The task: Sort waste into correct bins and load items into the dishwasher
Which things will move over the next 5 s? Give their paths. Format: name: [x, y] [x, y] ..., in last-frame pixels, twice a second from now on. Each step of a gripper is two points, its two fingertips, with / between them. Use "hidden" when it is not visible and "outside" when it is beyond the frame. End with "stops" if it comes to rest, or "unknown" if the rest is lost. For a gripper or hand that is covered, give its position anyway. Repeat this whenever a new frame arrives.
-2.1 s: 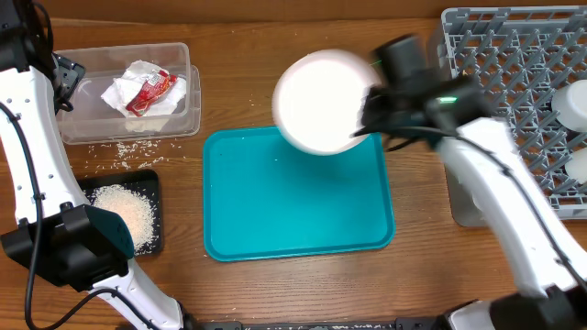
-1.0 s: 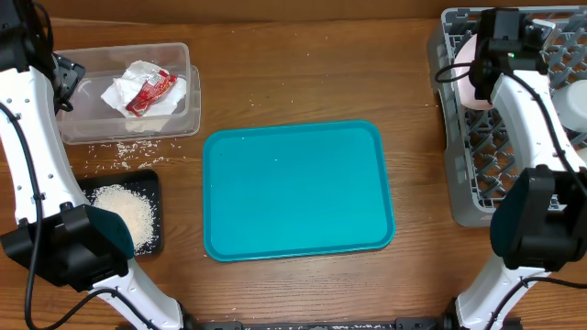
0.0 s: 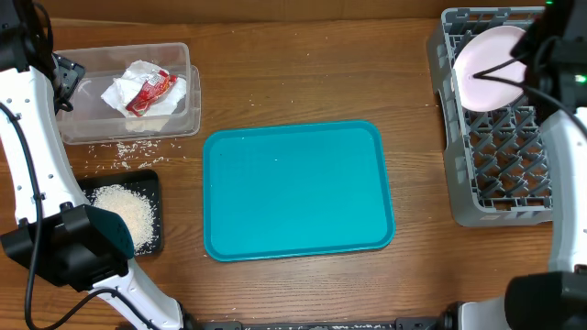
pink plate: [495, 69] [495, 69] [490, 69] [482, 70] stops
robot's right gripper: [559, 43]/[560, 43] [560, 82]/[560, 82] [523, 61]/[523, 61] [519, 56]/[519, 56] [528, 55]/[528, 55] [504, 152]/[504, 152] [452, 207]/[477, 212] [436, 217]/[469, 229] [426, 217]/[463, 222] [379, 230]/[411, 190] [371, 237]/[404, 193]

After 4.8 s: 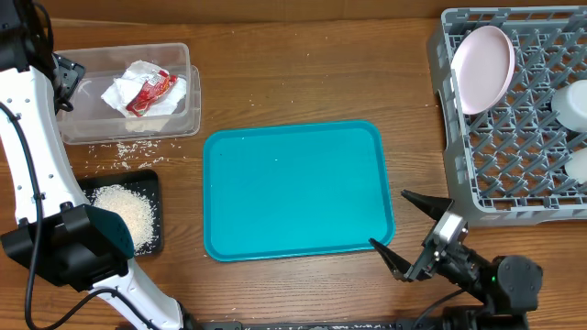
robot's left gripper: [39, 130]/[64, 86] [39, 130]/[64, 86] [39, 130]/[64, 86] [39, 130]/[64, 86] [39, 130]/[64, 86] [39, 130]/[64, 86] [39, 130]/[64, 86] [14, 136]/[45, 86] [93, 154]/[130, 117] [153, 219]/[185, 189] [162, 207]/[198, 187]
robot's right gripper: [370, 237]/[401, 192] [377, 220]/[417, 184] [408, 191]/[455, 182] [420, 187]/[468, 183] stops

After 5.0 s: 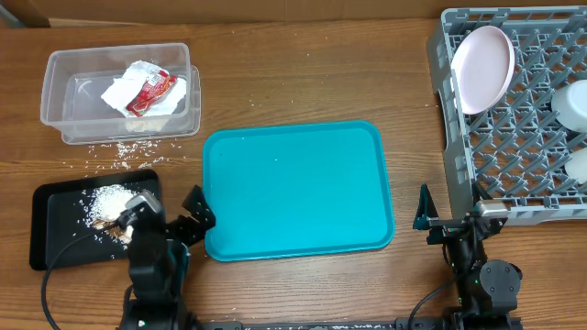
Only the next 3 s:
robot's left gripper: [162, 207]/[198, 187] [163, 202]/[205, 193] [158, 196]/[204, 191] stops

